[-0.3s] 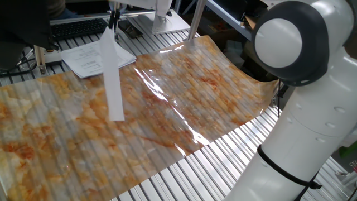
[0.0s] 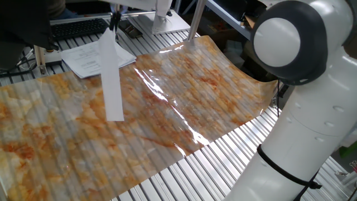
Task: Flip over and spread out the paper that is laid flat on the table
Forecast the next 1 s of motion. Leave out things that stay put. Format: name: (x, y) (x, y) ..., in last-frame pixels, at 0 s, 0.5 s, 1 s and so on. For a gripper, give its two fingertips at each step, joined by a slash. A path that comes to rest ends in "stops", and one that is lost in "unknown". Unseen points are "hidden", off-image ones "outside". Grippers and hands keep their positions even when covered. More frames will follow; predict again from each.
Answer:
white paper sheet: (112, 77) (120, 83) (122, 84)
gripper: (114, 32)/(114, 32) (119, 40)/(119, 40) (121, 43)/(121, 43)

